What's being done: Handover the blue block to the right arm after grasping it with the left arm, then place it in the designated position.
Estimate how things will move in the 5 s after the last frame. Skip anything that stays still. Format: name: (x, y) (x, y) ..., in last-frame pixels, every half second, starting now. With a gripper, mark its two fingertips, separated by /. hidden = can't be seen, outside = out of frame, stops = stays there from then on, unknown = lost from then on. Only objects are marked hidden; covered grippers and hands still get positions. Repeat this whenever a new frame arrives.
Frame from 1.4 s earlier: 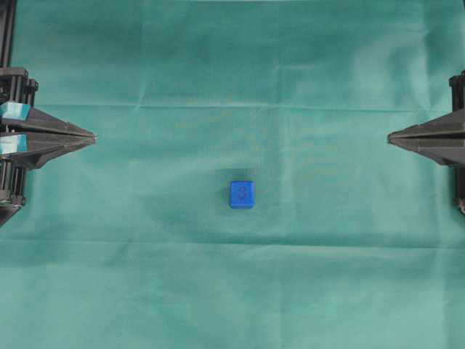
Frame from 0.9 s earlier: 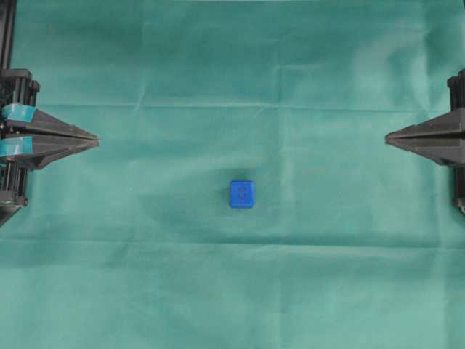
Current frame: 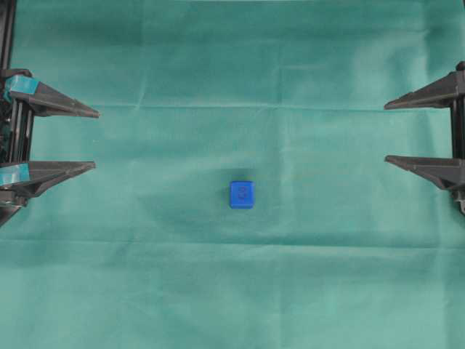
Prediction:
robot's left gripper: (97, 104)/(89, 174) (119, 105)/(112, 175) (193, 103)/(189, 174) (245, 105)/(244, 176) (246, 111)/(245, 180) (245, 124)/(245, 189) stops

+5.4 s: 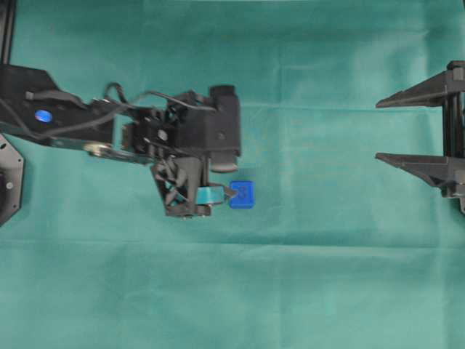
blue block: (241, 194) (241, 194) (241, 194) (241, 194) (240, 193) (238, 186) (236, 170) (234, 159) stops
robot's left gripper: (250, 143)/(251, 202) (259, 166)/(260, 218) (258, 175)/(259, 224) (260, 185)/(260, 215) (258, 189)/(259, 211) (255, 180)/(255, 204) (258, 160)/(258, 189) (253, 145)/(253, 177) stops

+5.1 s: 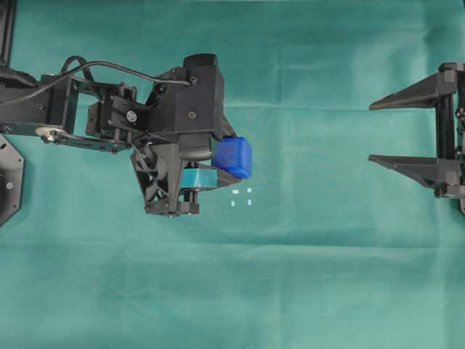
blue block: (232, 158) (230, 153) (221, 147) (212, 142) stops
robot's left gripper: (252, 145)/(252, 177) (251, 140)/(250, 173) (233, 126)/(231, 162) stops
robot's right gripper: (377, 166)/(373, 103) (376, 166)/(373, 103) (377, 166)/(373, 103) (377, 165)/(373, 101) (378, 165)/(375, 96) (376, 160)/(383, 97) (374, 156)/(383, 111) (374, 156)/(385, 111) (375, 158)/(387, 113) (375, 158)/(386, 113) (367, 160)/(377, 115)

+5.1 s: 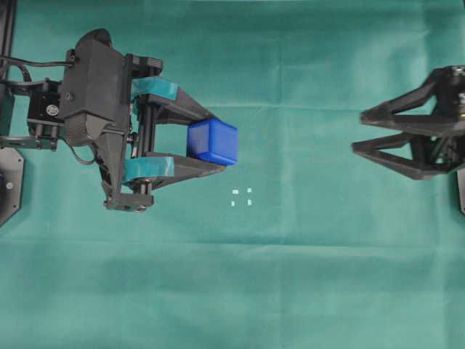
blue block: (212, 142) (212, 142) (212, 142) (211, 142) (211, 142) (212, 143) (212, 146) (229, 145) (263, 139) stops
robot's left gripper: (232, 127)/(231, 162) (232, 127)/(231, 162) (232, 127)/(231, 162) (232, 127)/(230, 162) (232, 127)/(230, 163) (231, 128)/(230, 163) (231, 112)/(228, 180) (218, 104)/(215, 178) (197, 104)/(193, 179) stops
robot's right gripper: (358, 160)/(366, 116) (291, 163)/(286, 121) (224, 167)/(208, 127) (213, 168)/(196, 128) (211, 164)/(199, 137) (212, 163)/(199, 136) (213, 165)/(199, 139) (228, 164)/(216, 138) (262, 158)/(253, 130) (262, 163)/(253, 123) (260, 169)/(256, 122)

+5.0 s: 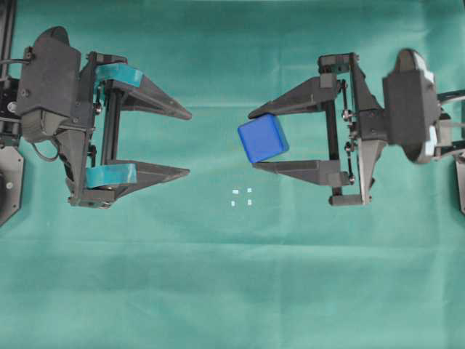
blue block: (263, 138) (264, 137) (264, 136) (264, 135) (264, 135) (265, 135) (270, 134) (281, 133) (285, 133) (271, 149) (253, 174)
robot's right gripper: (260, 169)/(256, 121) (261, 166)/(258, 120) (261, 166)/(258, 120) (261, 166)/(258, 120) (261, 166)/(258, 120) (261, 165)/(259, 119) (265, 163)/(266, 119) (277, 162)/(282, 119) (278, 162)/(282, 120) (266, 172)/(270, 133) (245, 201)/(247, 165)

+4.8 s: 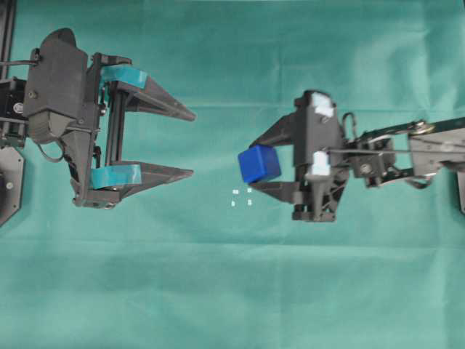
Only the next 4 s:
blue block: (259, 164) (244, 187) (234, 191) (229, 194) (228, 194) (228, 194) (233, 194) (251, 193) (251, 193)
robot's right gripper: (253, 189)/(256, 151) (240, 212)/(242, 178) (231, 213)/(233, 182) (225, 218)/(226, 188) (224, 218)/(226, 187) (224, 218)/(226, 188) (224, 220)/(226, 187) (221, 224)/(224, 181) (220, 216)/(225, 170)

